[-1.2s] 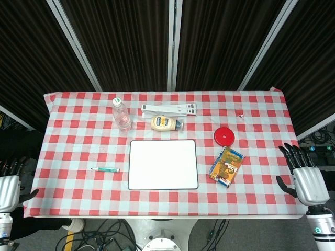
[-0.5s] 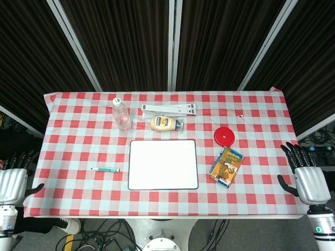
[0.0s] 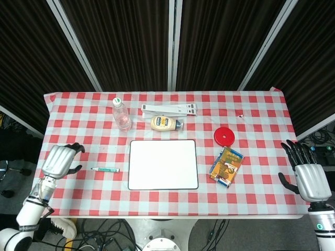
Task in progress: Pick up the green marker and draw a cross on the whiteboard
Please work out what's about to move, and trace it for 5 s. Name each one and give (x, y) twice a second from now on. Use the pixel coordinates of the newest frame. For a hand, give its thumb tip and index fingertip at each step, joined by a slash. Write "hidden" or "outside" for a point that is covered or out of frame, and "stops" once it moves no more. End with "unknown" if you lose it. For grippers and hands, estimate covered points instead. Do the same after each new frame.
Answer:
green and white marker: (106, 169) (106, 169) (106, 169) (106, 169) (106, 169) (107, 168) (120, 165) (140, 166) (146, 166) (154, 167) (157, 164)
left robot hand: (81, 166)/(84, 152) (105, 170)/(110, 159) (111, 173)/(116, 163) (114, 173)/(118, 164) (114, 172)/(118, 165) (115, 172)/(119, 165) (127, 167)/(128, 159) (147, 168)/(148, 161) (153, 168)/(155, 162) (161, 169)/(163, 162) (163, 165)/(165, 159)

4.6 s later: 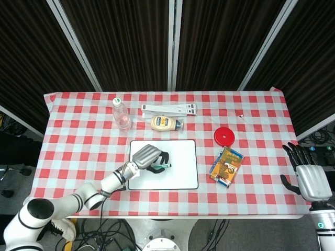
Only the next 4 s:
green and white marker: (158, 167) (156, 163) (154, 163) (153, 168) (152, 172) (152, 170) (133, 159) (115, 153) (115, 150)
left robot hand: (164, 169)/(166, 163) (163, 165)/(165, 158) (161, 164)/(162, 158) (160, 170)/(161, 164) (159, 174)/(160, 168) (158, 172)/(160, 166) (140, 162)/(142, 155) (115, 156)/(119, 142) (104, 153)/(110, 130)

